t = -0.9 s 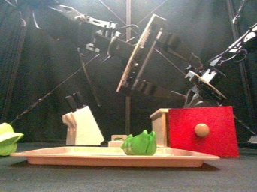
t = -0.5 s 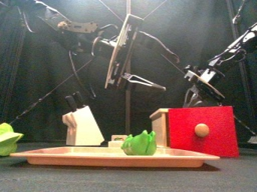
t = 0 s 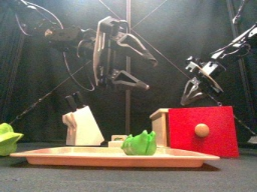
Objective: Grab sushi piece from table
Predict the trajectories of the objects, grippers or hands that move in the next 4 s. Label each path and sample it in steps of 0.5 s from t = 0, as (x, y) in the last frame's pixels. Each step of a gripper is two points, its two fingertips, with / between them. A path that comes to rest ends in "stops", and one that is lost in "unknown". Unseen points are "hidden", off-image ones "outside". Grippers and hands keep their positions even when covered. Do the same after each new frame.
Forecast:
left gripper: (155, 65)/(149, 87) (119, 36)/(121, 59) (77, 26)/(86, 47) (64, 22)/(74, 46) (63, 26)/(72, 48) (63, 26)/(72, 49) (62, 27)/(72, 50) stops
right gripper: (182, 104)/(184, 105) (163, 92)/(165, 94) (135, 97)/(137, 99) (126, 105)/(133, 109) (112, 108)/(130, 116) (109, 125)/(130, 130) (111, 132)/(131, 137) (111, 138)/(131, 141) (111, 140)/(130, 143)

